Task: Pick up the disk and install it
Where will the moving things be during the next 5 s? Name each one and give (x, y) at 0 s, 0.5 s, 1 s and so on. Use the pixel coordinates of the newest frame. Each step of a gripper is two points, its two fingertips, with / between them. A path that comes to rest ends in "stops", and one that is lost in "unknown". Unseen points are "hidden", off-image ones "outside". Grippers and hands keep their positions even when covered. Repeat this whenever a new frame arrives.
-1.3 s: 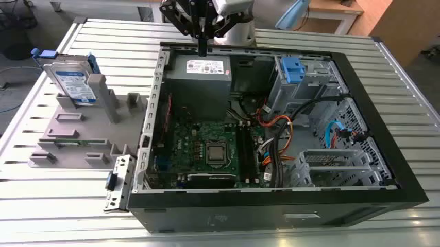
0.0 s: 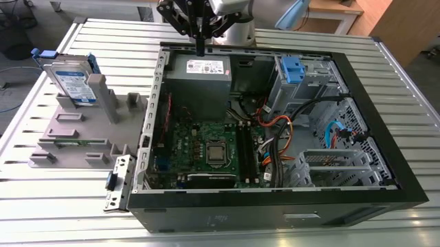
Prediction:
gripper: (202, 53)/(202, 53) (201, 53)/(200, 53) (200, 53)/(200, 53) (199, 53)/(199, 53) (198, 53)/(198, 53) (198, 53)/(198, 53) (198, 53)/(197, 53) (194, 53)/(194, 53) (190, 53)/(190, 53) (187, 53)/(187, 53) (185, 53)/(185, 53)

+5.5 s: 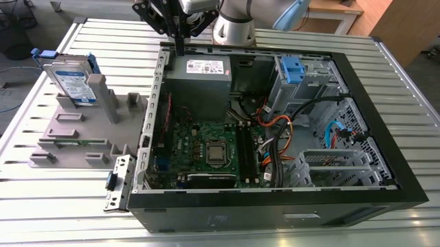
gripper: (183, 53)/(183, 53) (179, 53)/(179, 53) (175, 53)/(175, 53) (171, 53)/(170, 53) (166, 52)/(165, 52) (160, 52)/(160, 52) (155, 52)/(155, 52) (151, 53)/(151, 53) stops

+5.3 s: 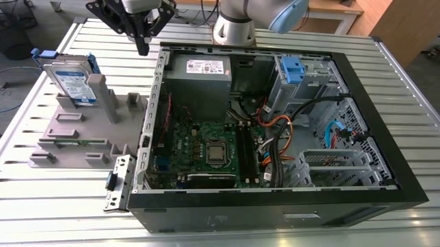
gripper: (146, 53)/(146, 53) (143, 53)/(143, 53) (139, 53)/(139, 53) (136, 53)/(136, 53) (133, 53)/(132, 53) (130, 53)/(130, 53) (130, 53)/(130, 53) (129, 53)/(129, 53) (127, 53)/(127, 53) stops

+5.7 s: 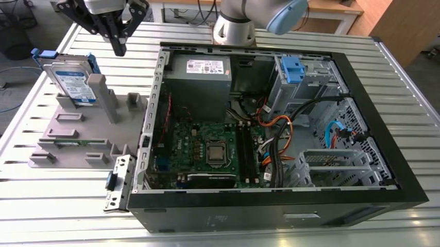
gripper: (124, 53)/(123, 53) (121, 53)/(121, 53) (119, 54)/(119, 54) (117, 54)/(116, 54) (114, 54)/(114, 54) (114, 54)/(113, 54) (112, 53)/(111, 53) (109, 53)/(109, 53) stops

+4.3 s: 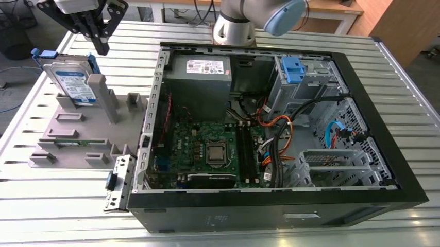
gripper: (106, 52)/(106, 52) (106, 52)/(106, 52) (106, 52)/(106, 52) (103, 52)/(103, 52) (99, 52)/(99, 52) (95, 52)/(95, 52) (91, 51)/(91, 51) (88, 50)/(87, 50) (83, 49)/(82, 49) (78, 48)/(78, 48) (78, 48)/(78, 48)

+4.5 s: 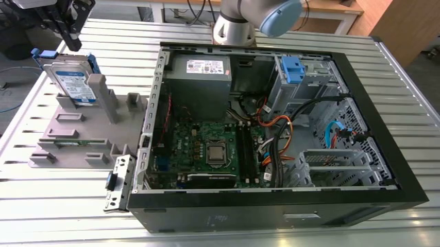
gripper: (78, 48)/(78, 48) (78, 48)/(78, 48) (79, 50)/(78, 50) (79, 50)/(79, 50) (79, 49)/(78, 49) (76, 49)/(76, 49) (73, 49)/(73, 49) (70, 49)/(69, 48) (67, 48)/(67, 48) (64, 48)/(64, 48) (63, 48)/(63, 48)

